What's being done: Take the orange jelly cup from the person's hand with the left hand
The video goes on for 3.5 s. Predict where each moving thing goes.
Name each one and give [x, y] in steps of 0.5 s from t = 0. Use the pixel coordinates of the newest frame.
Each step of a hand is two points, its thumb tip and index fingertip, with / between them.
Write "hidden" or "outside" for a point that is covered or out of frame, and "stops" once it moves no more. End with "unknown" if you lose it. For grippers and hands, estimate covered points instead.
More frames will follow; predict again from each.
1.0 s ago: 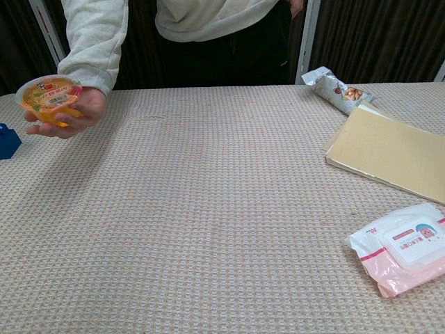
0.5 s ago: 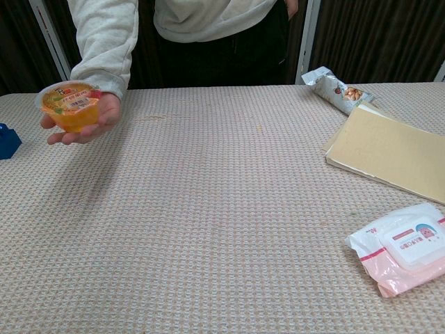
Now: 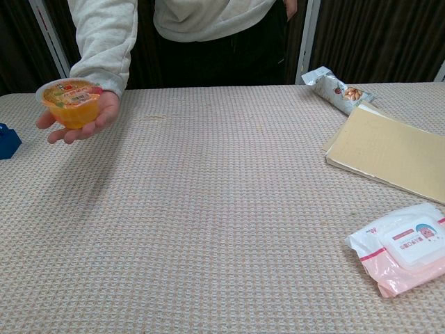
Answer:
orange jelly cup: [70, 103] [72, 102] [79, 100] [87, 92] [77, 67] [16, 130] [25, 179] [62, 200]
human hand: [39, 125]/[51, 141] [39, 126]/[52, 141] [44, 124]/[59, 137] [49, 122]/[70, 136] [46, 122]/[74, 142] [45, 122]/[75, 143] [44, 119]/[76, 141] [44, 117]/[76, 138]
black robot hand: outside [0, 87]/[29, 49] [59, 106]/[84, 71] [91, 108]/[111, 73] [80, 88]/[102, 44] [15, 150]/[39, 107] [0, 176]/[18, 138] [0, 164]/[21, 124]

